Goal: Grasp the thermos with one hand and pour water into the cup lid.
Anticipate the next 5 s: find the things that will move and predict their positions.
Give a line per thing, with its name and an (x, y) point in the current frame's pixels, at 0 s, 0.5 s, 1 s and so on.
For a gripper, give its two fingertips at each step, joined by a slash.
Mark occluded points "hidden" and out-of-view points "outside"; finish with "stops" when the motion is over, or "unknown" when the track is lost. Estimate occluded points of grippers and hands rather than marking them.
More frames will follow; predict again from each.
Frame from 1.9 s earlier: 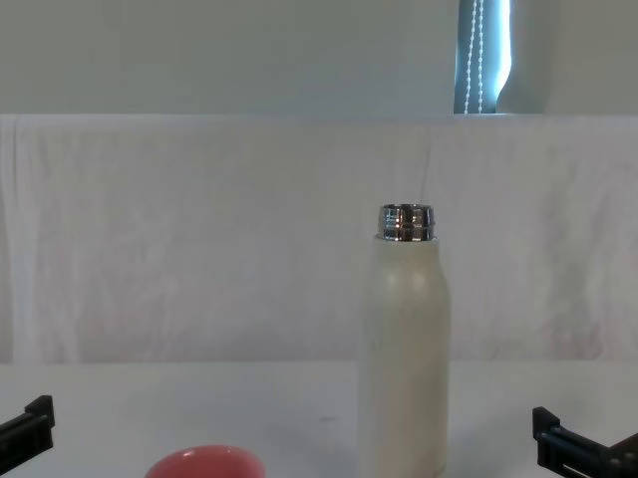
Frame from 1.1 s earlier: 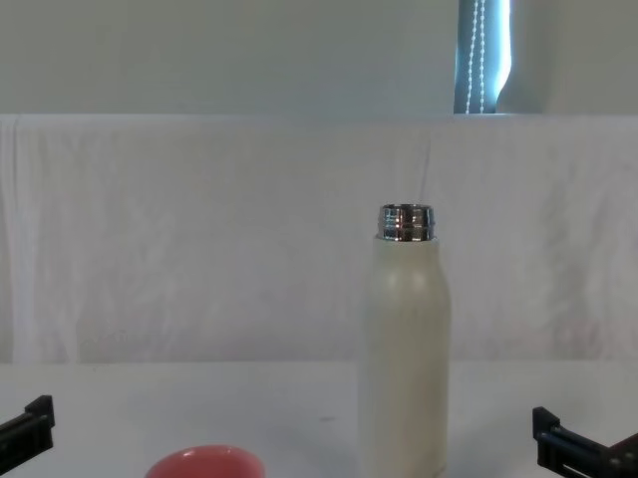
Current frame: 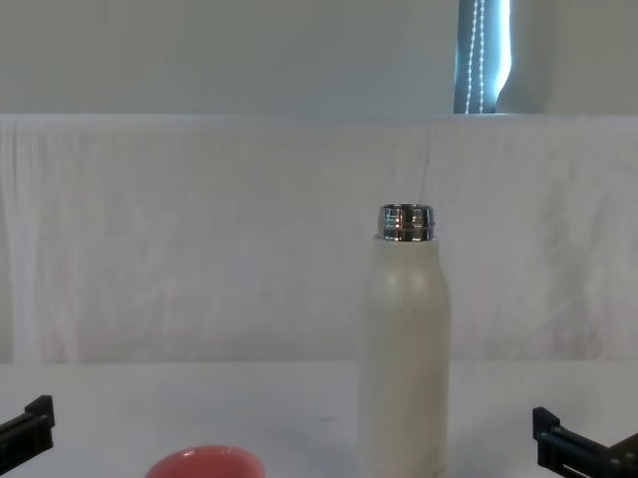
cream thermos bottle: (405, 353) (405, 353) (405, 353) (405, 353) (405, 353) (401, 352) (397, 352) (394, 352) (390, 353) (387, 353) (399, 324)
robot's right gripper: (537, 401)/outside (538, 401)/outside (477, 380)/(577, 367) (416, 375)/(511, 362) (391, 353)/(481, 345) (369, 344)/(458, 335) (356, 342)/(443, 334) (348, 346)/(433, 338) (340, 346)/(424, 338) (337, 345)/(417, 338) (349, 306)/(430, 299)

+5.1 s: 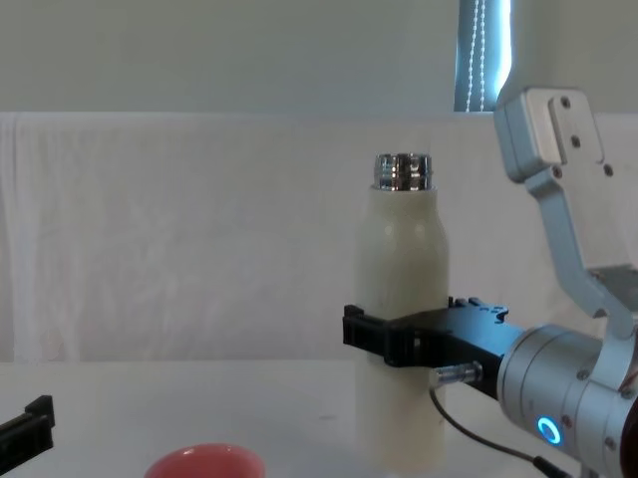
cream thermos bottle: (402, 317) (410, 305) (416, 302) (422, 299) (431, 297) (446, 295) (446, 297) (432, 304) (415, 319) (407, 332) (403, 338)
robot's right gripper: (352, 302)/(432, 294) (358, 291)/(440, 281) (358, 293)/(440, 283) (359, 290)/(441, 279) (388, 289)/(471, 277) (396, 291)/(481, 265) (392, 302)/(474, 261) (380, 312)/(457, 255) (362, 340)/(428, 267) (357, 354)/(416, 273) (357, 368)/(407, 280)

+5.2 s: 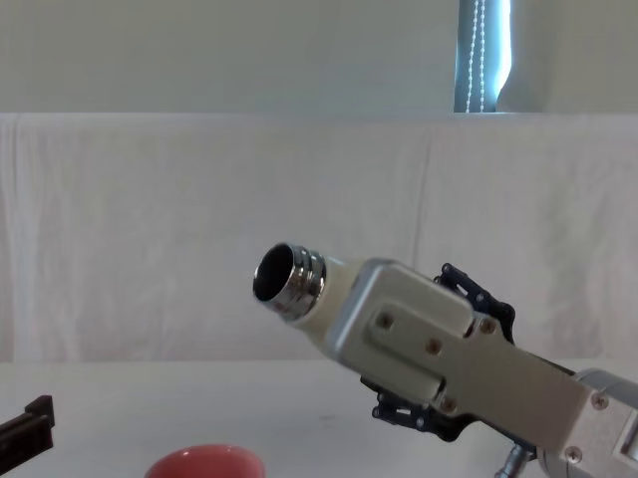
cream thermos bottle: (402, 341) (396, 352) (390, 358) (385, 362) (381, 366) (380, 371) (379, 376) (379, 376) (375, 366) (373, 362) (371, 358)
robot's right gripper: (357, 373)/(405, 284) (359, 391)/(398, 299) (358, 404)/(389, 309) (356, 407)/(381, 311) (357, 415)/(375, 318) (357, 419)/(371, 322) (358, 426)/(371, 329) (359, 424)/(370, 327) (356, 415)/(366, 317) (354, 410)/(363, 312) (355, 407)/(362, 310)

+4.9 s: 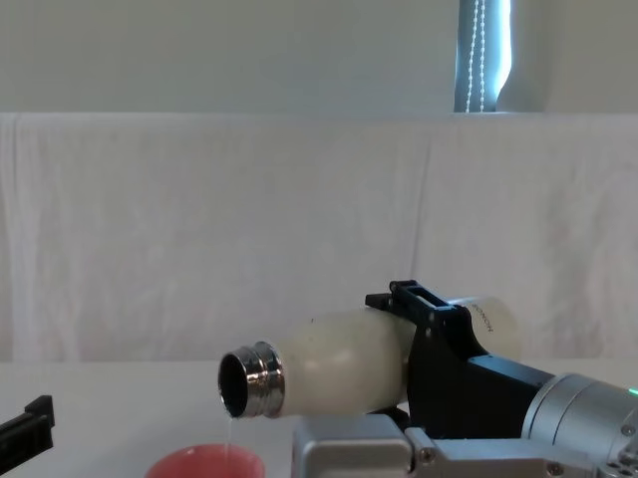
cream thermos bottle: (372, 358) (370, 358) (366, 364) (365, 361) (365, 359) (365, 356) (365, 354) (374, 357) (384, 360) (403, 356) (416, 351)
robot's right gripper: (355, 407)/(363, 310) (354, 406)/(360, 308) (351, 413)/(354, 315) (351, 411)/(353, 313) (346, 404)/(352, 306) (341, 406)/(352, 308) (345, 404)/(359, 306) (346, 392)/(376, 297) (342, 388)/(390, 302) (350, 369)/(416, 305) (361, 351)/(435, 307)

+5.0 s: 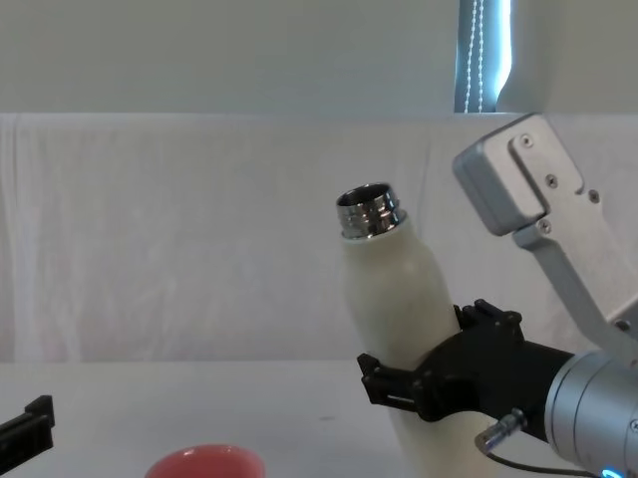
cream thermos bottle: (416, 351) (426, 341) (431, 338) (427, 342) (418, 347) (410, 352) (406, 354) (402, 354) (408, 354) (418, 354) (426, 354)
robot's right gripper: (361, 351)/(435, 307) (376, 323)/(455, 302) (379, 322)/(457, 315) (379, 326)/(457, 317) (364, 325)/(442, 314) (362, 337)/(439, 326) (358, 341)/(435, 331) (354, 345)/(431, 336) (353, 347)/(434, 338) (369, 353)/(450, 344) (390, 358)/(472, 349)

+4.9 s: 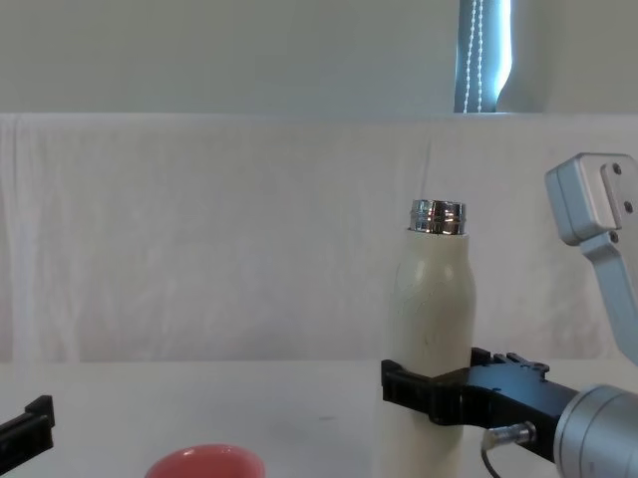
robot's right gripper: (388, 357)/(470, 349) (400, 355)/(485, 345) (431, 354)/(520, 344) (481, 364)/(575, 353) (505, 394)/(604, 378) (508, 426)/(607, 410) (510, 433)/(609, 417) stops

